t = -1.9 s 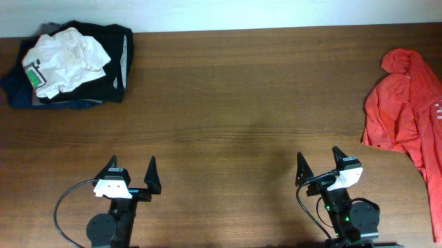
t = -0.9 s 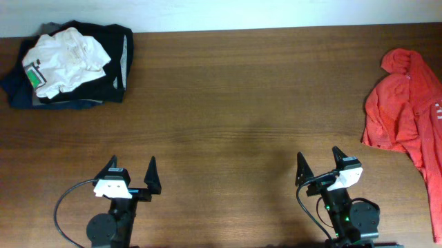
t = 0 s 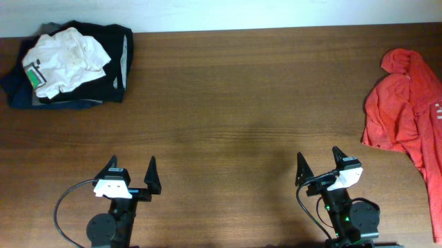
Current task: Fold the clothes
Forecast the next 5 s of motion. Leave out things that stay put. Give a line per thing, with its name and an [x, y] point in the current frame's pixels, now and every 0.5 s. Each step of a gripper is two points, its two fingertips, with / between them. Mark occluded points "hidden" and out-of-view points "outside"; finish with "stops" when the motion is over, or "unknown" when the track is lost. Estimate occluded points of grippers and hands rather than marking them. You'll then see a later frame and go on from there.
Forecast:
red T-shirt: [412, 117] [412, 117] [412, 117] [412, 117] [412, 117] [402, 117] [348, 119] [295, 121] [262, 123] stops
robot's right gripper: [300, 153]/[333, 148] [287, 161]/[312, 152] [337, 101]/[376, 105] [389, 82]/[425, 97] [378, 127]/[396, 137] [376, 135]/[392, 143] [393, 124]/[393, 124] [185, 115]/[194, 109] [256, 108]/[290, 102] [274, 139]/[292, 136] [329, 61]/[344, 60]

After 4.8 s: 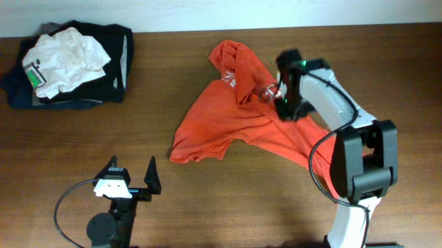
red T-shirt: [262, 123] [262, 123] [263, 121] [264, 120] [264, 121] [264, 121] [265, 122] [268, 123] [268, 123] [263, 125] [237, 131]
robot's left gripper: [116, 157]/[152, 158] [116, 157]/[152, 158] [116, 157]/[152, 158] [116, 157]/[152, 158] [116, 157]/[152, 158] [116, 157]/[152, 158] [116, 157]/[152, 158] [116, 157]/[152, 158] [142, 152]/[175, 170] [150, 146]/[182, 145] [174, 155]/[174, 155]
robot's right gripper: [291, 118]/[293, 117] [282, 134]/[299, 132] [301, 109]/[301, 109] [308, 101]/[333, 105] [285, 136]/[293, 136] [293, 131]/[298, 131] [354, 83]/[355, 83] [410, 55]/outside [321, 171]/[360, 179] [302, 162]/[336, 172] [302, 162]/[336, 173]

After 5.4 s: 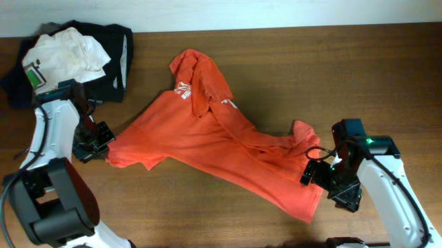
red T-shirt: [216, 136] [215, 135] [208, 125] [215, 133] [240, 79] [240, 108] [241, 123] [244, 128] [247, 132] stops
robot's left gripper: [107, 157]/[107, 157] [106, 156]/[106, 156] [108, 141]/[108, 141] [65, 78]/[65, 78] outside [109, 91]/[109, 91] [118, 171]/[118, 171] [126, 136]/[126, 136] [125, 123]/[155, 114] [162, 162]/[181, 156] [169, 160]/[180, 157]
robot's right gripper: [303, 186]/[335, 204] [293, 212]/[314, 228] [315, 179]/[315, 179] [354, 63]/[354, 63] [426, 32]/[426, 33] [393, 139]/[393, 139] [374, 188]/[375, 188] [363, 184]/[363, 184] [346, 161]/[374, 186] [321, 152]/[353, 169] [322, 152]/[354, 169]

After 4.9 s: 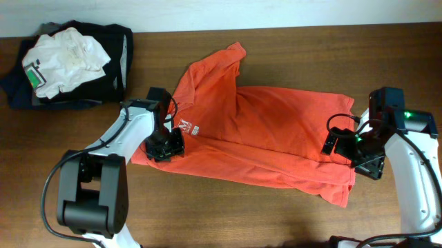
red T-shirt: [247, 132] [247, 132] [247, 132] [231, 137] [206, 144] [203, 146] [202, 146] [202, 146] [202, 146] [204, 146] [217, 148]
robot's left gripper: [170, 159]/[182, 155] [178, 140]/[178, 140] [185, 122]/[216, 120] [168, 153]/[168, 153] [110, 173]/[112, 172] [110, 173]/[111, 172] [110, 172]/[111, 172] [110, 172]/[111, 171] [111, 171]/[111, 171] [129, 156]/[161, 146] [131, 143]/[163, 133]
robot's right gripper: [322, 152]/[354, 169] [323, 152]/[355, 169] [323, 153]/[355, 170] [298, 178]/[303, 181] [293, 187]/[312, 196] [290, 188]/[305, 195] [298, 189]/[303, 191] [296, 190]/[303, 193] [310, 154]/[317, 158] [272, 187]/[273, 187] [349, 160]/[350, 161]

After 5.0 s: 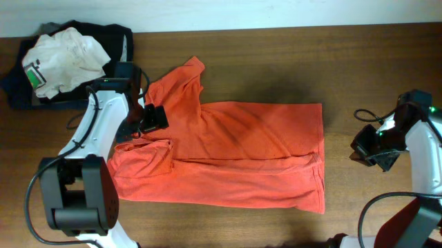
red T-shirt: [217, 148] [217, 148] [217, 149] [217, 149] [221, 155] [219, 168] [216, 176] [217, 176] [192, 172] [180, 170] [191, 170]
robot's left gripper: [131, 143]/[163, 133] [159, 68]/[184, 71] [162, 81]/[163, 81] [161, 94]/[161, 94] [156, 99]/[156, 99] [123, 137]/[123, 137] [113, 168]/[134, 165] [173, 169]/[173, 169] [133, 174]/[133, 174] [102, 166]/[127, 147] [104, 167]/[129, 147]
robot's right gripper: [349, 160]/[350, 161] [295, 147]/[326, 158] [298, 136]/[324, 146] [303, 108]/[323, 114] [327, 112]/[328, 112] [348, 132]/[348, 132] [333, 148]/[357, 155] [290, 171]/[290, 171] [293, 163]/[293, 163] [286, 150]/[313, 158] [280, 179]/[280, 179]

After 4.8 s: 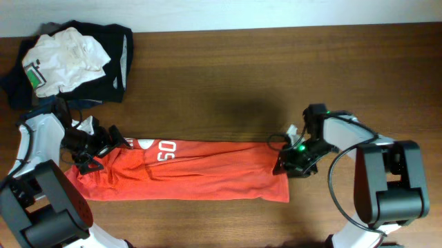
red T-shirt: [180, 170] [208, 169] [207, 171] [195, 172] [195, 172] [195, 172] [195, 172] [190, 170] [184, 167] [181, 165] [205, 169]
robot's left gripper: [104, 166]/[128, 146] [128, 159]/[154, 144] [121, 160]/[151, 147] [120, 160]/[150, 148] [119, 162]/[150, 150] [119, 162]/[150, 150] [119, 163]/[150, 151] [113, 176]/[137, 159] [138, 182]/[143, 178] [134, 155]/[134, 155] [204, 163]/[221, 165]
robot's right gripper: [274, 175]/[282, 177] [329, 161]/[329, 161] [254, 158]/[254, 158] [239, 164]/[273, 160] [234, 177]/[251, 175] [226, 161]/[227, 161] [240, 136]/[249, 138] [291, 125]/[316, 141] stops

